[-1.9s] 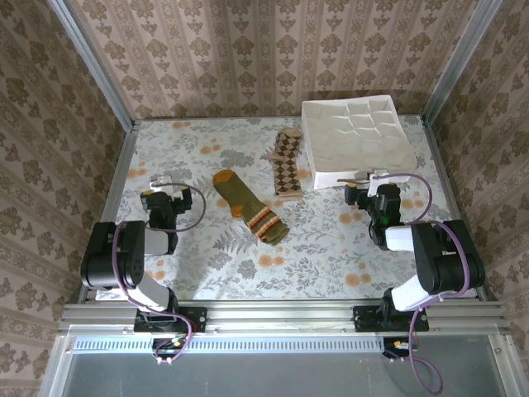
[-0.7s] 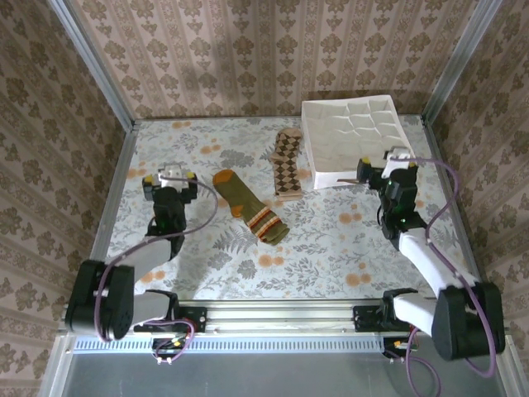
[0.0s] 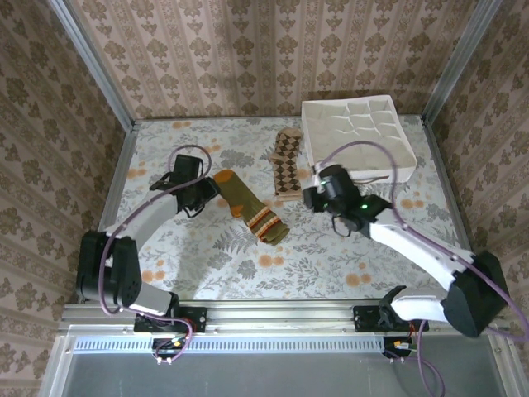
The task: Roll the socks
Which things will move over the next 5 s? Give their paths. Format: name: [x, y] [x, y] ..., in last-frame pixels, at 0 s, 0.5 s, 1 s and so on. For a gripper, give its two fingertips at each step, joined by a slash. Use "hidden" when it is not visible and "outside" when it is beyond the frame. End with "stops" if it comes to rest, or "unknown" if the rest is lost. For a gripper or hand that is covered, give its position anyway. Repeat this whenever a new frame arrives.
olive green socks with orange stripes: [250, 208] [250, 208] [246, 215] [247, 217] [248, 218] [247, 217] [247, 217] [247, 216] [246, 216] stops
robot's left gripper: [204, 198]/[215, 190] [222, 200]/[229, 194] [230, 194]/[237, 189] [231, 179]/[240, 173] [245, 234]/[247, 233] [243, 244]/[243, 243] [225, 241]/[226, 241] [228, 235]/[229, 234] [221, 233]/[222, 232] [215, 248]/[219, 243] [222, 260]/[229, 249]
robot's right gripper: [308, 192]/[318, 190] [279, 228]/[283, 227] [260, 252]/[263, 250] [265, 256]/[270, 242] [269, 270]/[267, 254] [261, 262]/[260, 247] [257, 267]/[254, 248] [252, 257]/[252, 254] [238, 253]/[238, 253] stops

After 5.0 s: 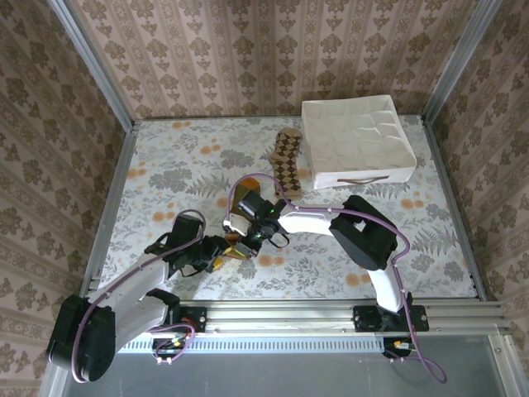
robot's left gripper: [222, 260]/[229, 249] [228, 252]/[229, 249] [220, 254]/[220, 254] [220, 255]/[220, 255] [217, 255]/[219, 251] [212, 251]/[219, 238] [225, 252]/[231, 240] [232, 249]/[232, 247] [230, 254]/[231, 253] [230, 254]/[231, 253] [222, 256]/[228, 242]
robot's right gripper: [239, 250]/[239, 250] [238, 250]/[239, 250] [243, 261]/[245, 245] [235, 267]/[232, 254] [232, 257]/[232, 256] [239, 251]/[239, 250] [240, 249]/[241, 248] [241, 249]/[241, 249] [238, 266]/[239, 252] [239, 255]/[239, 250] [243, 248]/[243, 248]

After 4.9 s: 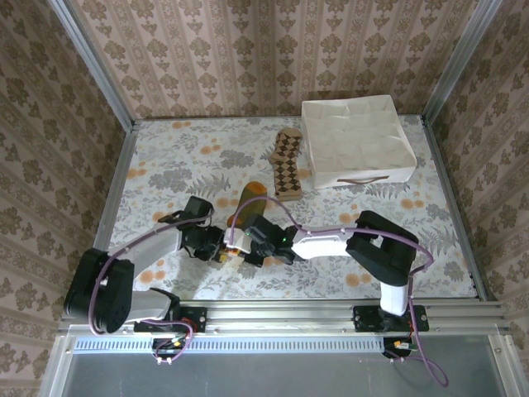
robot's left gripper: [226, 255]/[230, 247] [221, 252]/[226, 240] [229, 251]/[233, 243] [233, 246]/[234, 243] [228, 256]/[229, 254] [226, 260]/[227, 258] [223, 260]/[225, 257] [214, 259]/[221, 246] [224, 264]/[231, 250] [230, 259]/[233, 252] [232, 260]/[232, 259]
robot's right gripper: [240, 249]/[240, 249] [244, 248]/[244, 248] [245, 246]/[245, 246] [245, 246]/[245, 246] [247, 261]/[251, 247] [240, 271]/[239, 256] [239, 259]/[239, 258] [244, 258]/[244, 257] [245, 257]/[245, 256] [245, 256]/[245, 256] [253, 266]/[255, 254]

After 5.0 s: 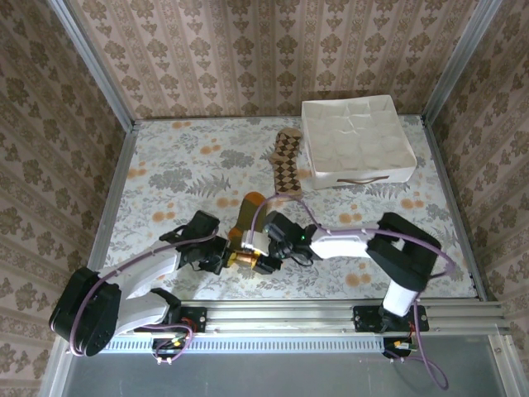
robot's left gripper: [232, 260]/[232, 259] [231, 260]/[231, 260] [222, 264]/[227, 254] [218, 263]/[225, 249] [228, 256]/[233, 245] [232, 254]/[233, 254] [228, 262]/[228, 262] [228, 262]/[228, 261] [217, 265]/[225, 249] [216, 261]/[222, 246] [225, 261]/[230, 251]
robot's right gripper: [253, 266]/[255, 254] [246, 268]/[245, 255] [243, 257]/[243, 255] [245, 253]/[245, 252] [246, 252]/[246, 252] [248, 258]/[251, 251] [242, 275]/[243, 258] [239, 263]/[239, 260] [236, 262]/[236, 260] [240, 258]/[241, 257] [242, 256]/[242, 255]

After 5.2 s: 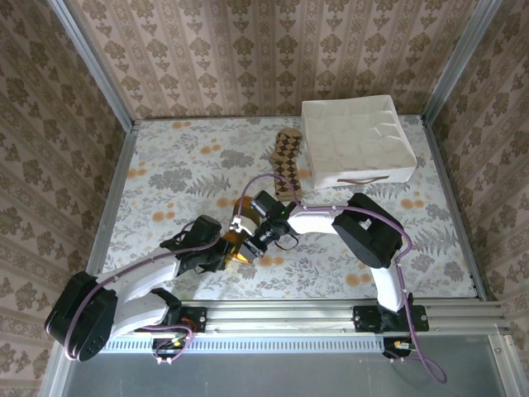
olive green socks with orange stripes: [241, 228] [242, 232] [243, 235] [242, 234] [242, 233] [242, 232] [241, 232] [241, 232] [242, 241] [241, 239] [240, 237]
robot's left gripper: [229, 259]/[232, 251] [228, 261]/[229, 261] [225, 263]/[225, 262] [225, 262]/[225, 262] [209, 268]/[214, 252] [215, 256]/[219, 243] [221, 257]/[226, 246] [226, 253]/[226, 253] [225, 266]/[226, 265] [226, 266]/[226, 264] [212, 264]/[220, 247]
robot's right gripper: [242, 256]/[242, 255] [250, 269]/[252, 257] [243, 275]/[241, 260] [238, 262]/[238, 260] [237, 259]/[237, 258] [239, 256]/[239, 256] [242, 255]/[242, 255] [242, 254]/[242, 254] [248, 274]/[250, 260] [240, 271]/[240, 261] [239, 261]/[239, 260]

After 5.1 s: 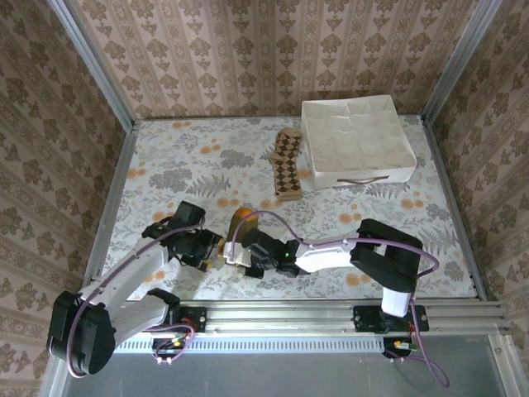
robot's left gripper: [211, 262]/[219, 245] [218, 258]/[226, 246] [221, 259]/[229, 246] [224, 259]/[231, 246] [229, 259]/[230, 258] [228, 264]/[229, 262] [227, 264]/[229, 261] [211, 261]/[219, 240] [218, 261]/[225, 244] [227, 259]/[232, 246] [232, 254]/[232, 253]
robot's right gripper: [240, 260]/[240, 260] [243, 257]/[243, 257] [244, 255]/[244, 255] [245, 254]/[245, 254] [247, 260]/[249, 255] [247, 277]/[249, 261] [243, 263]/[243, 263] [243, 261]/[243, 261] [243, 256]/[243, 256] [243, 253]/[243, 253] [245, 255]/[247, 251]

